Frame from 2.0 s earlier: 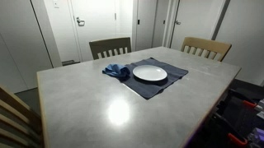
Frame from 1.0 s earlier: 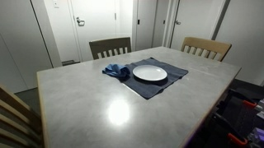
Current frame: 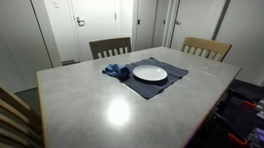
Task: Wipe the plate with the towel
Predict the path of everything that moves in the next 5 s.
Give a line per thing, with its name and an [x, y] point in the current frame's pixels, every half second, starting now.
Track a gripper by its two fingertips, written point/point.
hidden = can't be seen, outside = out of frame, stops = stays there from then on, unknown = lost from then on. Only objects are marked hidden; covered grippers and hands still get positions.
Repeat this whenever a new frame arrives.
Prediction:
gripper: outside outside outside outside [152, 3]/outside [138, 8]/[132, 6] [131, 20]/[125, 17] [130, 20]/[124, 17] [126, 32]/[114, 30] [124, 49]/[111, 50] [124, 58]/[112, 62]

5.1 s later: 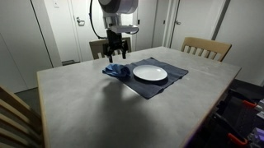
blue towel: [117, 71] [117, 71] [117, 71] [117, 71] [117, 71] [117, 71] [119, 67] [124, 63] [131, 67] [138, 71] [145, 73]
gripper: [124, 59]/[112, 63] [125, 62]/[114, 67] [124, 65]/[114, 69] [122, 67]/[117, 69] [122, 71]/[121, 72] [124, 69]/[123, 70] [120, 67]/[119, 67] [135, 58]/[134, 59] [147, 64]/[146, 65] [149, 77]/[148, 77] [152, 78]/[151, 78]

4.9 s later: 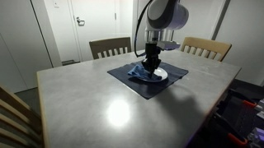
blue towel: [143, 73] [148, 74] [152, 75] [153, 72] [149, 69] [140, 71] [143, 74] [151, 75] [155, 74] [148, 71] [143, 73]
gripper: [151, 78]/[150, 78] [156, 78]/[155, 78] [159, 78]/[158, 78] [160, 76]/[159, 76] [153, 72]/[152, 72] [143, 75]/[142, 75] [148, 80]/[147, 80] [157, 80]/[155, 80] [159, 79]/[158, 79] [152, 74]/[150, 74] [146, 77]/[144, 77]

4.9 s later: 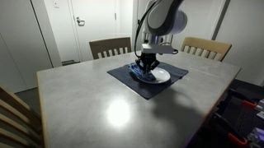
blue towel: [141, 72] [151, 75] [156, 75] [153, 72] [144, 72] [142, 75] [150, 76] [145, 67] [132, 51] [116, 58] [115, 68]
gripper: [146, 77]/[144, 77] [156, 81]/[155, 81] [162, 79]/[160, 79] [157, 75]/[156, 75] [147, 75]/[146, 75] [148, 80]/[147, 80] [155, 80]/[154, 81] [151, 69]/[150, 69] [139, 52]/[138, 52] [123, 58]/[122, 58] [122, 69]/[121, 69]

